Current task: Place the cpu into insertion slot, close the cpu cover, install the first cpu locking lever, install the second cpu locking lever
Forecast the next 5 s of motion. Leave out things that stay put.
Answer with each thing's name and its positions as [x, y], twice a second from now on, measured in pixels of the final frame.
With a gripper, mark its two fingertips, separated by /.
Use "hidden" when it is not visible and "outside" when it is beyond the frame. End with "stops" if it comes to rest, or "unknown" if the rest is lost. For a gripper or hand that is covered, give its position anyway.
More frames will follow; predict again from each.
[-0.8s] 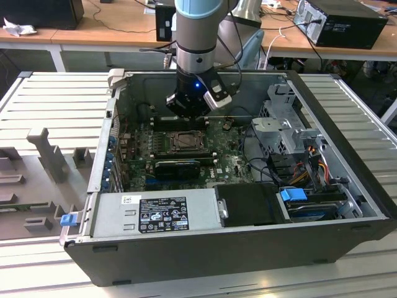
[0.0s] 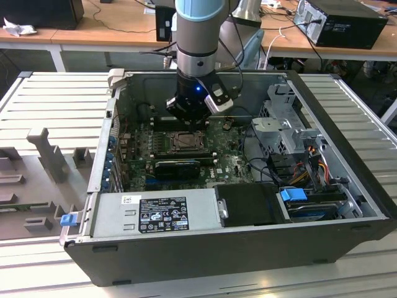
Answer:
gripper: [192, 130]/[192, 131] [192, 126]/[192, 126] [193, 127]/[193, 127] [193, 130]/[193, 130] [194, 134]/[194, 134] [190, 136]/[190, 136] [191, 138]/[190, 138] [191, 141]/[191, 141] [189, 144]/[189, 144] [182, 145]/[182, 145] [181, 148]/[181, 148]

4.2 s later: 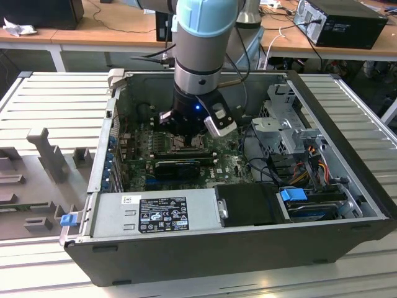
gripper: [186, 144]/[186, 144] [182, 147]/[181, 147] [181, 149]/[180, 149] [174, 149]/[173, 149] [172, 151]/[172, 151] [172, 152]/[171, 152] [171, 152]/[171, 152] [171, 151]/[171, 151] [169, 151]/[169, 151] [168, 149]/[168, 149] [168, 144]/[168, 144]

